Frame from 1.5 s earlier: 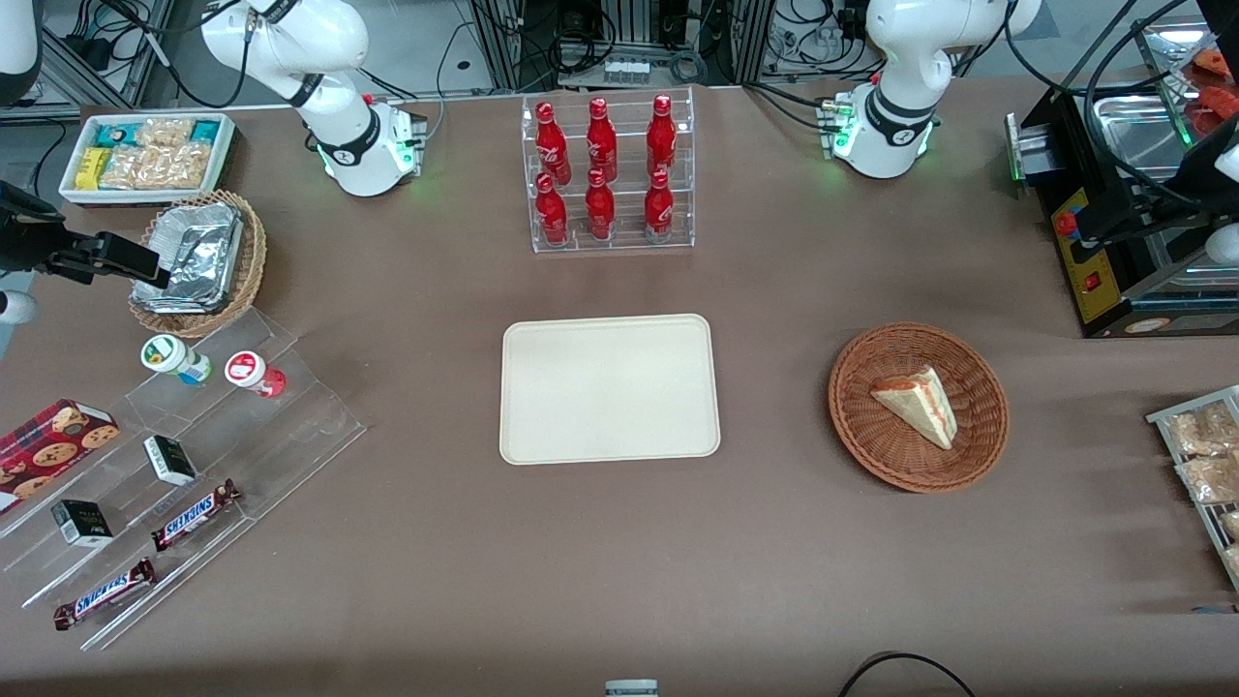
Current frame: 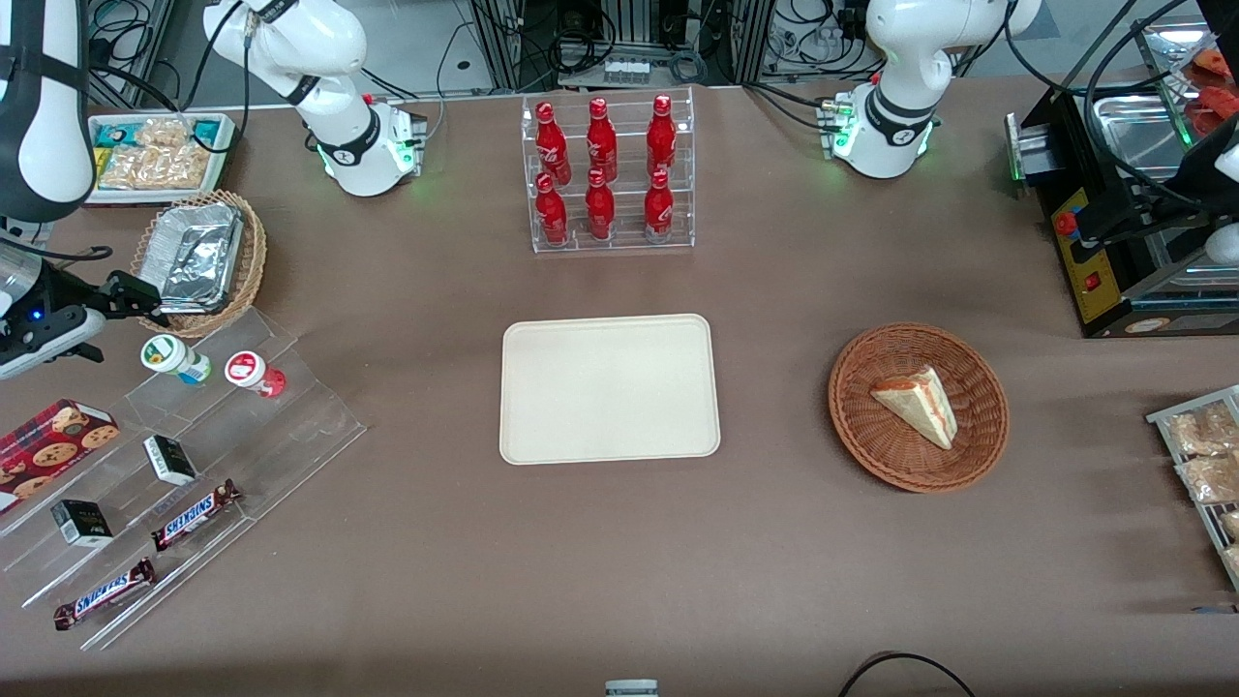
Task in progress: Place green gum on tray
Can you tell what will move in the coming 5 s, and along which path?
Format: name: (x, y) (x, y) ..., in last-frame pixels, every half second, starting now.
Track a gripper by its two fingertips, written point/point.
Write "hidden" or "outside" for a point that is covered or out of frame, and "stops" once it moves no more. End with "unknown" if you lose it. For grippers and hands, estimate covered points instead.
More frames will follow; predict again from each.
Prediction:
green gum bottle with white lid: (174, 358) (174, 358) (174, 358) (174, 358) (174, 358) (175, 357) (183, 350) (282, 345) hidden hidden hidden
gripper: (106, 355)/(166, 324) (116, 369)/(175, 338) (123, 370)/(180, 340) (130, 371)/(187, 341) (145, 370)/(189, 347) (149, 371)/(183, 352) (158, 359)/(194, 338) (257, 349)/(295, 333) (392, 339)/(430, 333) (518, 349)/(554, 349) (586, 364)/(618, 367)

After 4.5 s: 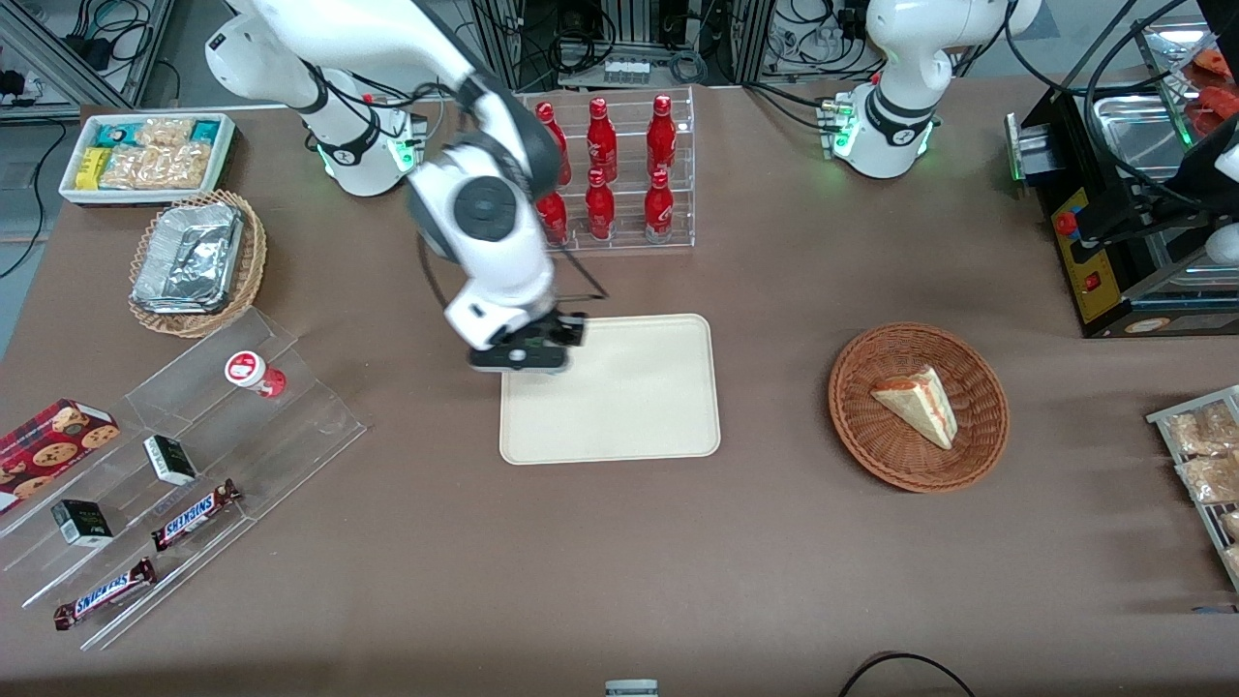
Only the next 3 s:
gripper: (528, 350)/(563, 350) (586, 366)/(618, 369) (586, 375)/(619, 377) (576, 377)/(628, 381) (477, 336)/(539, 338) (266, 318)/(335, 313) (144, 303)/(213, 304)

